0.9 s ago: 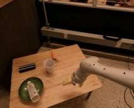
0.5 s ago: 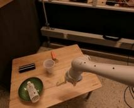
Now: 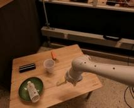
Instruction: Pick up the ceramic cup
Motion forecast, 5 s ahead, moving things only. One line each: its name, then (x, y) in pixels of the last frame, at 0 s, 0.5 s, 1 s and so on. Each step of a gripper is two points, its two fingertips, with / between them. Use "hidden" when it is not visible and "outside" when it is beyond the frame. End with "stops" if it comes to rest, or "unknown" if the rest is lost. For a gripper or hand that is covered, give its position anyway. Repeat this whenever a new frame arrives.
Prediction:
robot's right gripper: (72, 85)/(58, 86) (72, 85)/(58, 86) (72, 85)/(58, 86) (72, 84)/(58, 85) (71, 70)/(57, 70) (67, 58)/(55, 56) (65, 58)/(52, 55) (61, 60)/(49, 59) (60, 63)/(48, 61) (60, 66)/(48, 64) (59, 68)/(48, 67)

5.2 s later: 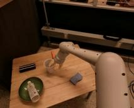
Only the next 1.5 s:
translucent white cup: (50, 66) (50, 66) (49, 64) (47, 60)
robot's right gripper: (57, 69)/(49, 68) (53, 69)/(52, 68) (53, 64)/(52, 64) (52, 60)/(51, 60)

